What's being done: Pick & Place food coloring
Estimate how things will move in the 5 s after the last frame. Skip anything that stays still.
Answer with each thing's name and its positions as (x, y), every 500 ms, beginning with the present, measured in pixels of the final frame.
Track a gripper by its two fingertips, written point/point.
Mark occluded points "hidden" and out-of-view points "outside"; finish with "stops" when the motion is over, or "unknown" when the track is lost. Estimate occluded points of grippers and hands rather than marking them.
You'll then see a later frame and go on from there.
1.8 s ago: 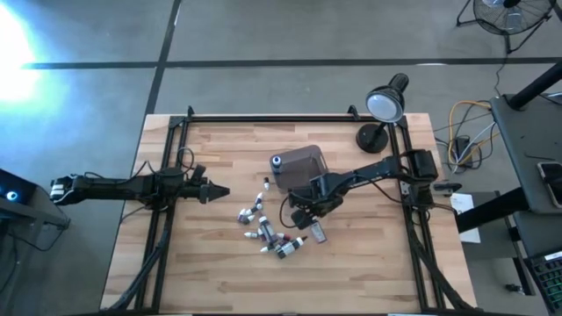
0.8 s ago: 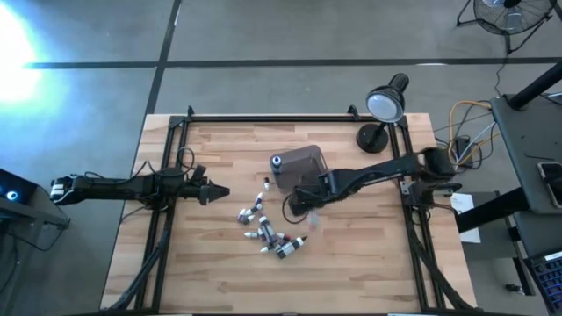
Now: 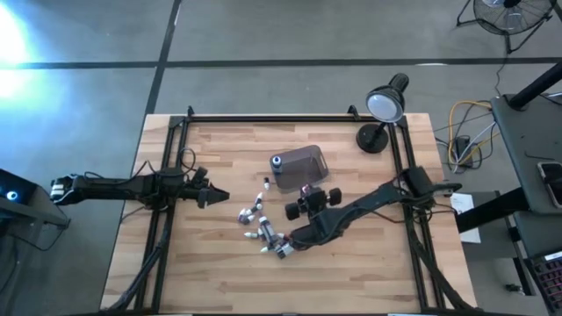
robot's right gripper: (301, 188)/(307, 186) (299, 195)/(308, 191) (300, 193)/(313, 186) (299, 200)/(312, 197) (294, 203)/(308, 199) (294, 203)/(306, 198) (299, 201)/(307, 198) (298, 201)/(305, 198) (299, 199)/(304, 197) (310, 155)/(315, 153) (312, 155)/(317, 153)

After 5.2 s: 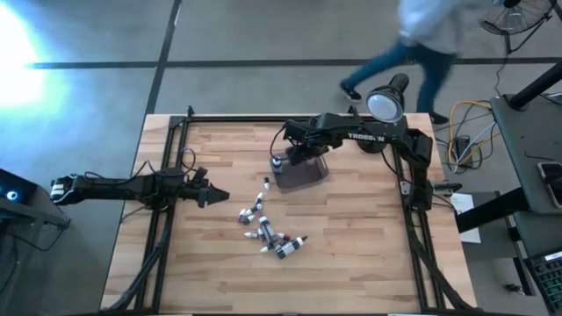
robot's right gripper: (308, 155)/(313, 153) (306, 157)/(314, 153) (308, 161)/(320, 154) (297, 198)/(306, 187) (305, 246)/(300, 232) (301, 247)/(295, 235) (302, 248)/(297, 237) (307, 250)/(302, 243) (298, 251)/(293, 240) (294, 249)/(287, 238) (293, 249)/(287, 241)

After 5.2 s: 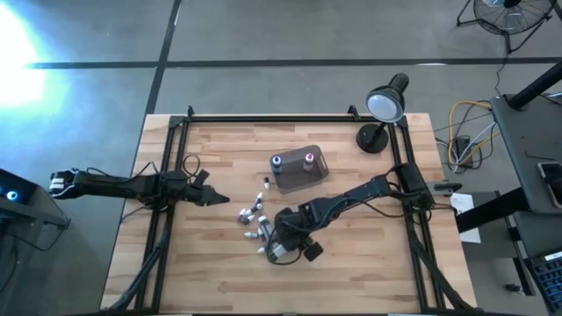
large black food coloring bottle: (282, 248) (282, 248) (285, 246) (315, 240) (359, 240) (374, 249) (379, 254) stops
robot's right gripper: (293, 246)/(288, 240) (292, 247)/(287, 239) (292, 246)/(288, 240) (330, 243)/(330, 237) (368, 251)/(372, 246) (385, 257)/(390, 252) (389, 260)/(394, 256) (377, 263)/(385, 255) (371, 254)/(379, 240) (358, 241)/(373, 232) (378, 241)/(397, 241)

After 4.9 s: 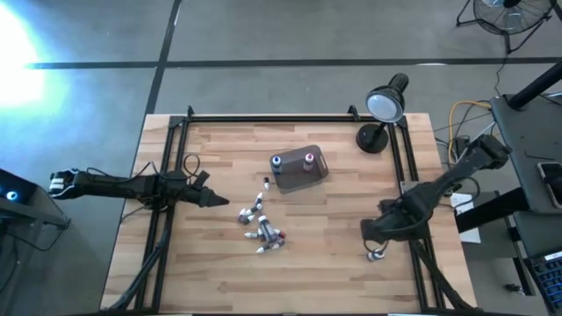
large black food coloring bottle: (376, 255) (376, 255) (376, 255) (376, 255) (376, 255) (367, 247) hidden hidden hidden (320, 172) hidden
robot's right gripper: (377, 240)/(395, 240) (370, 249)/(388, 249) (371, 254)/(387, 253) (373, 255)/(385, 253) (374, 255)/(383, 254) (366, 244)/(371, 242) (327, 201)/(330, 196) (305, 172)/(308, 167) (310, 173)/(312, 169) (313, 175)/(318, 166) (310, 200)/(313, 188)

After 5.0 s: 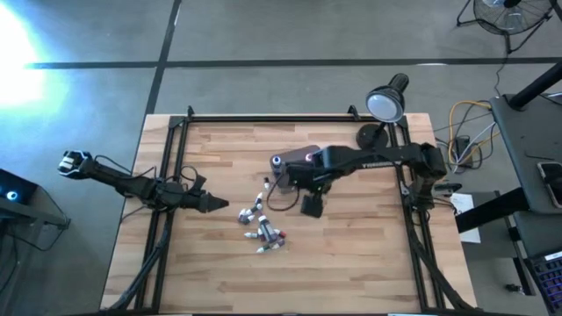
large purple food coloring bottle: (267, 229) (267, 229) (267, 229) (267, 229) (268, 230) (269, 230) hidden hidden hidden (306, 226) (304, 222)
robot's left gripper: (228, 203)/(229, 204) (228, 202)/(229, 203) (224, 220)/(224, 223) stops
robot's right gripper: (310, 200)/(313, 188) (277, 220)/(285, 213) (253, 218)/(263, 213) (257, 223)/(267, 217) (258, 224)/(267, 217) (261, 224)/(268, 218) (258, 205)/(262, 202) (265, 201)/(271, 199) (283, 211)/(289, 209) (300, 218)/(306, 216) (297, 227)/(309, 221)

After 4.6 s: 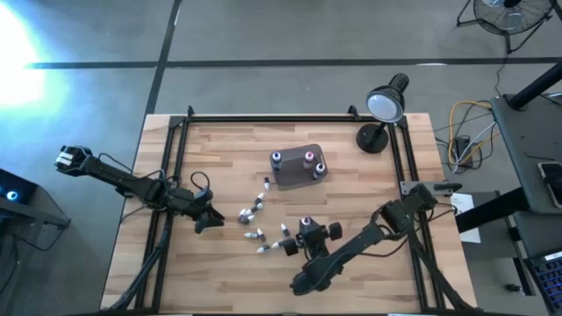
large purple food coloring bottle: (306, 226) (304, 221) (303, 216) (304, 214) (306, 213) (308, 213) (308, 213) hidden (298, 184) (286, 164) (281, 166)
robot's right gripper: (301, 219)/(308, 217) (297, 228)/(309, 222) (304, 234)/(316, 231) (291, 222)/(302, 216) (295, 208)/(306, 204) (297, 205)/(305, 198) (300, 207)/(304, 204) (291, 203)/(297, 201) (297, 175)/(303, 173) (279, 154)/(285, 153) (276, 161)/(282, 160)

